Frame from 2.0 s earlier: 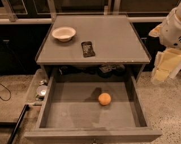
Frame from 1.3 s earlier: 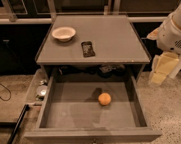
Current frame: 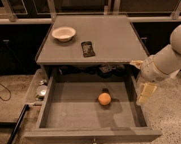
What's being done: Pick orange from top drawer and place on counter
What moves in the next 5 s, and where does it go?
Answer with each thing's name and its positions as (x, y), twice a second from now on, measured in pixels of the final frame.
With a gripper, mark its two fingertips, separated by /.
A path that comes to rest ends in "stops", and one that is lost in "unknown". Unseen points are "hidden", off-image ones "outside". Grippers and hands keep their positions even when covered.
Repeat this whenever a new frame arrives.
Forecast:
orange: (105, 99) (105, 99) (105, 99) (105, 99) (105, 99) (105, 99) (105, 99) (105, 99) (105, 99) (105, 100) (108, 102)
robot gripper: (130, 63)/(139, 104) (128, 67)/(136, 107) (124, 74)/(130, 112) (118, 80)/(122, 117) (111, 82)/(115, 117) (106, 83)/(111, 116) (105, 84)/(109, 114) (103, 89)/(107, 110) (102, 93)/(104, 106) (103, 93)/(105, 107) (105, 94)/(107, 110)

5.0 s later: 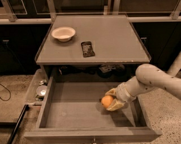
orange: (108, 102) (114, 92) (122, 76) (124, 71) (124, 61) (122, 51) (118, 42) (116, 39) (116, 40) (115, 40) (114, 42)
robot gripper: (105, 94)/(107, 110) (111, 84)/(114, 101) (119, 67)/(120, 86) (121, 62)/(123, 81) (121, 52)/(123, 71) (119, 42)/(120, 60) (116, 35)/(117, 50) (115, 33)/(115, 47) (114, 34)/(113, 47) (114, 35)/(112, 47) (114, 37)/(111, 48)

